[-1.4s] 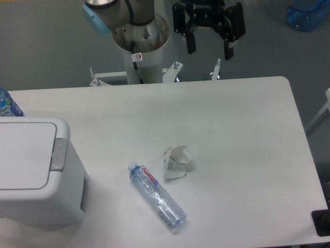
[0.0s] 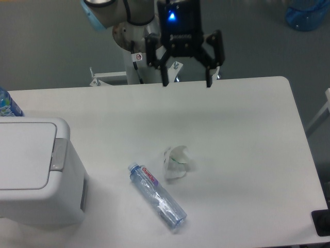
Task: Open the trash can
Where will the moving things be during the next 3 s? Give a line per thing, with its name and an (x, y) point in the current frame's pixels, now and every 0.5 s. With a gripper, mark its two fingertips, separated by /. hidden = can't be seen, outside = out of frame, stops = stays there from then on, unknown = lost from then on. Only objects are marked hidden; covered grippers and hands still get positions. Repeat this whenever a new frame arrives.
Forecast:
gripper: (211, 82)/(171, 82) (164, 120)/(122, 120) (130, 145)/(87, 144) (111, 153)/(69, 151) (107, 157)/(66, 154) (107, 158)/(65, 156) (105, 160)/(64, 157)

